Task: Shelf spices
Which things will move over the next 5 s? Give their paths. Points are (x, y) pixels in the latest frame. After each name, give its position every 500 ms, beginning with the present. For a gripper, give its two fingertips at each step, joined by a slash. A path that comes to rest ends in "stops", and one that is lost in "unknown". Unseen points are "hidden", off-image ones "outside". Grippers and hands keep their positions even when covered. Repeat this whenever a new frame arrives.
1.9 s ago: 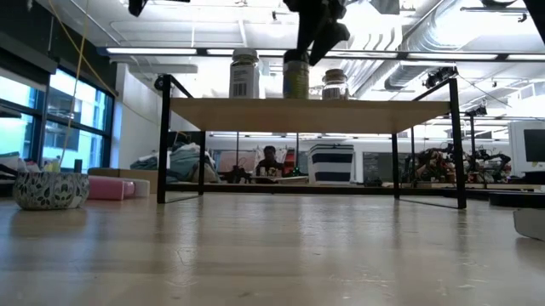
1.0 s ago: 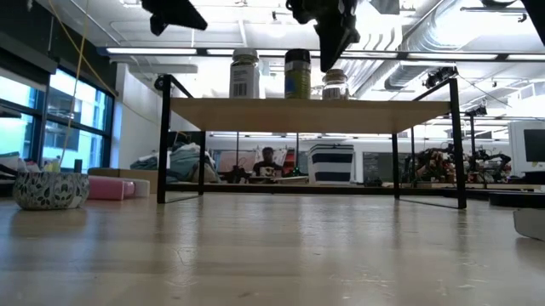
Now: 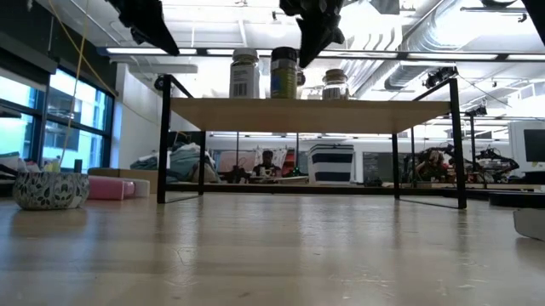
clear glass spice jar: (336, 91) (336, 91) (336, 91) (336, 91) (330, 93) (325, 96) stops
robot's left gripper: (179, 55)/(179, 55) (159, 48)/(159, 48) (163, 52)/(163, 52) (163, 44)/(163, 44) (172, 47)/(172, 47) (179, 33)/(179, 33) (166, 34)/(166, 34) (140, 55)/(140, 55) (148, 62)/(148, 62) (148, 64)/(148, 64) (147, 56)/(147, 56)
robot's right gripper: (303, 68)/(303, 68) (333, 28)/(333, 28) (338, 49)/(338, 49) (344, 66)/(344, 66) (338, 86)/(338, 86) (347, 64)/(347, 64) (377, 2)/(377, 2) outside outside (375, 17)/(375, 17) (411, 42)/(411, 42)

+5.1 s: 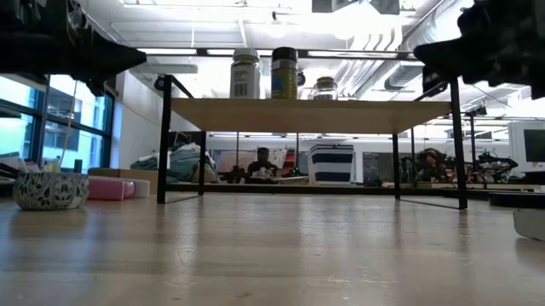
green spice bottle with black cap: (284, 75) (261, 76) stops
clear glass spice jar: (325, 96) (301, 97) stops
white spice bottle with barcode: (245, 76) (223, 77) stops
wooden shelf with black frame: (308, 131) (289, 132) stops
robot's left gripper: (147, 56)/(147, 56) (145, 88)/(145, 88) (145, 89)/(145, 89) (145, 88)/(145, 88) (142, 71)/(142, 71) stops
robot's right gripper: (416, 53)/(416, 53) (414, 69)/(414, 69) (419, 54)/(419, 54) (435, 68)/(435, 68) (439, 64)/(439, 64) stops

